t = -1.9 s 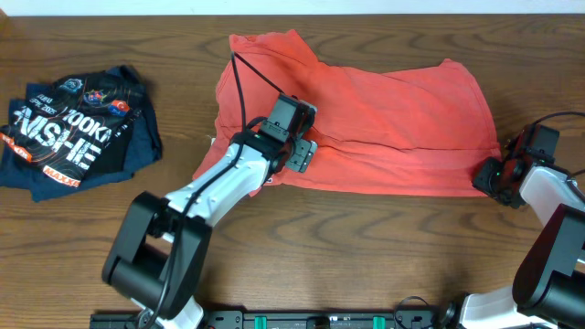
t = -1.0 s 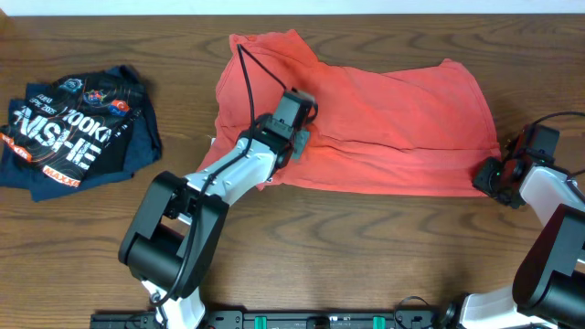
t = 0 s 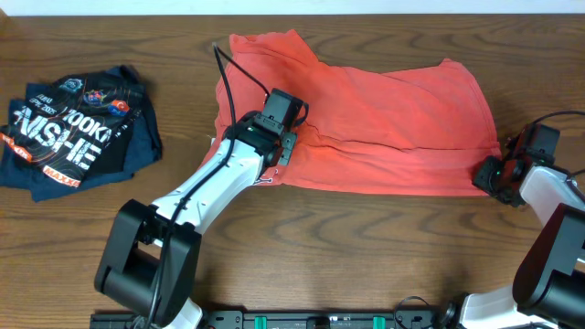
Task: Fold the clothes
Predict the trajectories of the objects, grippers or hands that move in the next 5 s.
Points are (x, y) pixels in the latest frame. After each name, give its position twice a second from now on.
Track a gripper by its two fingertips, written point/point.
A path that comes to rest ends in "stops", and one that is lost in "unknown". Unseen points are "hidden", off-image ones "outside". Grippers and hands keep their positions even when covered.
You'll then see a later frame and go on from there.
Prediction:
robot's left gripper: (259, 135)/(284, 143) (257, 155)/(281, 162) stops
robot's right gripper: (478, 177)/(491, 185) (489, 151)/(503, 160) (489, 156)/(503, 165) (493, 157)/(502, 163) (499, 148)/(499, 148) (503, 139)/(503, 139) (496, 148)/(506, 156) (494, 150)/(502, 157) (493, 148)/(497, 151) (494, 148)/(498, 151) (497, 145)/(497, 145)

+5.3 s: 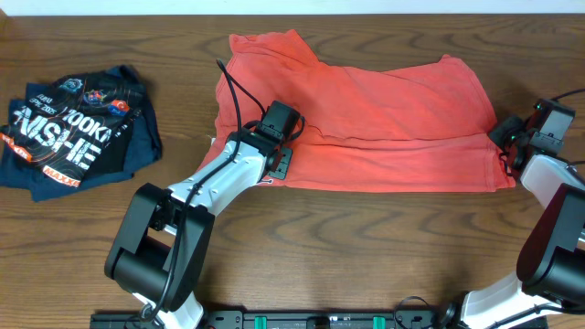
coral red t-shirt: (351, 124) (353, 129) (355, 133) (356, 137) (357, 147) (358, 156) stops
robot's left gripper: (256, 155)/(281, 162) (255, 154)/(279, 161) (249, 167)/(273, 174) (238, 182)/(263, 185) (226, 208)/(252, 209) (227, 173)/(261, 173) (209, 90)/(242, 86) (232, 84)/(261, 84) (238, 86)/(258, 86) (250, 97)/(252, 97) (249, 103)/(251, 103)
robot's right gripper: (503, 125)/(507, 129) (481, 154)/(487, 159) (484, 176)/(494, 182) (495, 193)/(506, 199) (503, 214)/(512, 220) (503, 193)/(515, 203) (491, 150)/(514, 165) (476, 157)/(500, 171) (475, 159)/(499, 173) (483, 149)/(503, 159) (476, 90)/(504, 99)

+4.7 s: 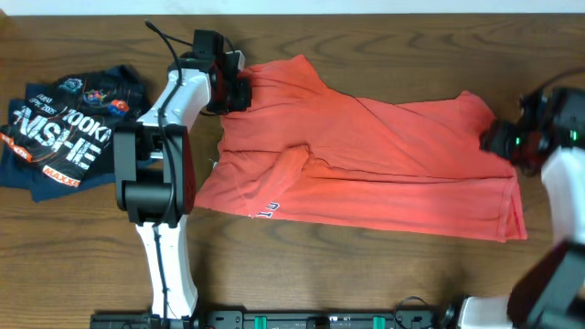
coral red t-shirt: (358, 160) (358, 160) (358, 160) (358, 160) (358, 161) (359, 170) (357, 184) (356, 188) stops
robot's left gripper: (249, 103)/(251, 102) (249, 103)/(251, 103) (249, 105)/(251, 105) (249, 105)/(251, 105) (247, 101)/(248, 101) (237, 123)/(238, 123) (230, 151)/(231, 151) (228, 170)/(229, 169) (229, 191)/(230, 191) stops
robot's right gripper: (481, 131)/(507, 142) (458, 85)/(484, 92) (456, 93)/(481, 99) (472, 99)/(473, 99) (481, 106)/(481, 106) (509, 135)/(509, 135) (524, 175)/(524, 175) (511, 196)/(513, 196) (501, 198)/(512, 202) (492, 182)/(506, 189) (491, 193)/(491, 193)

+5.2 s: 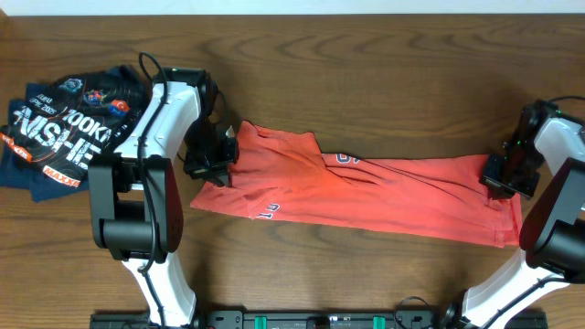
robot's left gripper: (230, 187)/(231, 187) (230, 186)/(231, 186) (230, 186)/(231, 186) (230, 186)/(231, 186) (230, 186)/(231, 186) (221, 189)/(222, 189) (215, 189)/(224, 188) (278, 145)/(291, 145) (308, 146)/(325, 144) (316, 149)/(318, 149) (317, 157)/(318, 157)
robot's right gripper: (493, 197)/(493, 197) (502, 201)/(504, 202) (506, 205)/(506, 205) (505, 219)/(511, 221) (501, 211)/(505, 213) (489, 215)/(495, 218) (492, 207)/(500, 211) stops

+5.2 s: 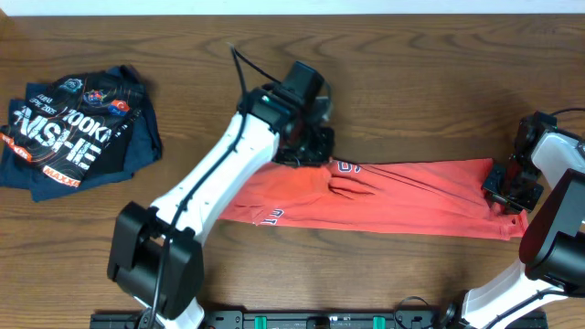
robot's left gripper: (331, 163)/(332, 163) (356, 197)/(357, 197) (363, 196)/(364, 196) (373, 184)/(384, 188) (329, 149)/(343, 153) (314, 147)/(329, 149) (323, 161)/(324, 161) (341, 174)/(342, 174) (348, 171)/(352, 172) (338, 158)/(343, 159) (326, 173)/(329, 174)

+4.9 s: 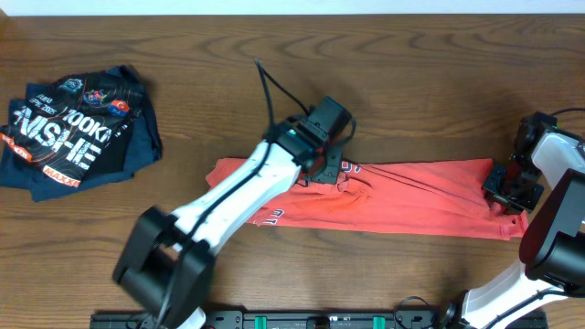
coral red t-shirt: (362, 196) (363, 196) (363, 196) (363, 196) (364, 196) (365, 195) (365, 195) (365, 195) (364, 194) (376, 191) (388, 189)
robot's left gripper: (325, 169)/(328, 170) (345, 181)/(348, 181) (350, 171)/(355, 172) (340, 185)/(345, 186) (352, 195)/(357, 196) (307, 153)/(318, 154) (268, 158)/(280, 157) (267, 160)/(279, 160) (267, 160)/(279, 160) (259, 161)/(271, 160) (255, 162)/(267, 162)
robot's right gripper: (491, 205)/(504, 211) (491, 205)/(504, 211) (491, 205)/(504, 211) (491, 205)/(504, 211) (491, 205)/(504, 211) (489, 203)/(503, 210) (493, 189)/(528, 206) (483, 187)/(517, 203) (487, 191)/(491, 193) (513, 185)/(513, 185) (498, 171)/(498, 171)

